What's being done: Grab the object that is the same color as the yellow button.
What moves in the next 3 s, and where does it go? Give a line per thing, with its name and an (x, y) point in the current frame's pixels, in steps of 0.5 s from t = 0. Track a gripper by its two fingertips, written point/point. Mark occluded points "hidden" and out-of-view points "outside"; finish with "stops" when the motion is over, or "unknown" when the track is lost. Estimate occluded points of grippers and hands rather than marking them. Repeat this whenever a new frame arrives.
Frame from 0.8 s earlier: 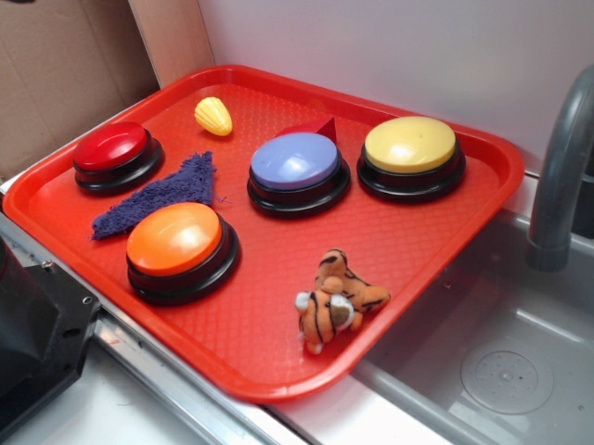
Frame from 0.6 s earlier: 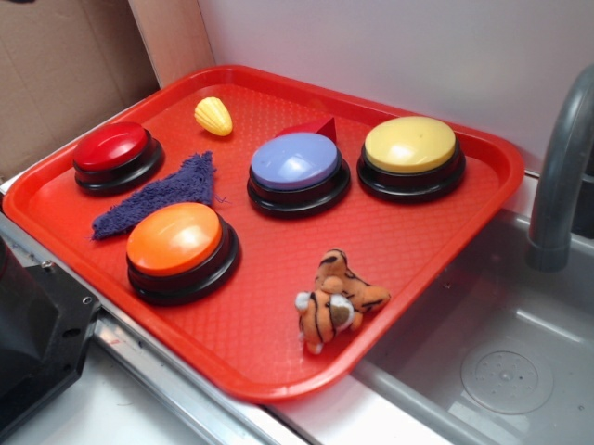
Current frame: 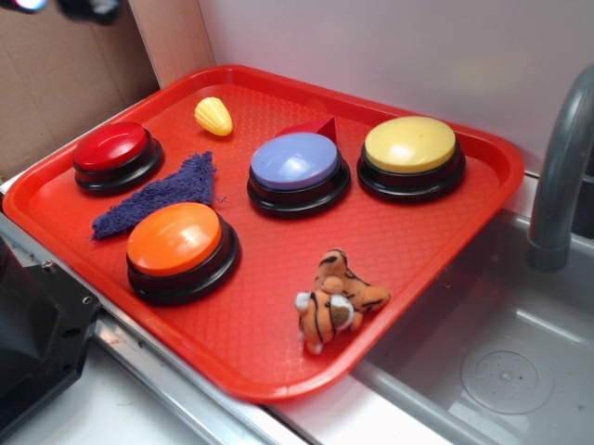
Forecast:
robot's right gripper: (49, 16)/(107, 24) (133, 58)/(197, 61) (171, 94)/(235, 93) (169, 114)/(232, 103) (188, 121)/(246, 109) (198, 131)/(243, 122) (197, 107)/(241, 110)

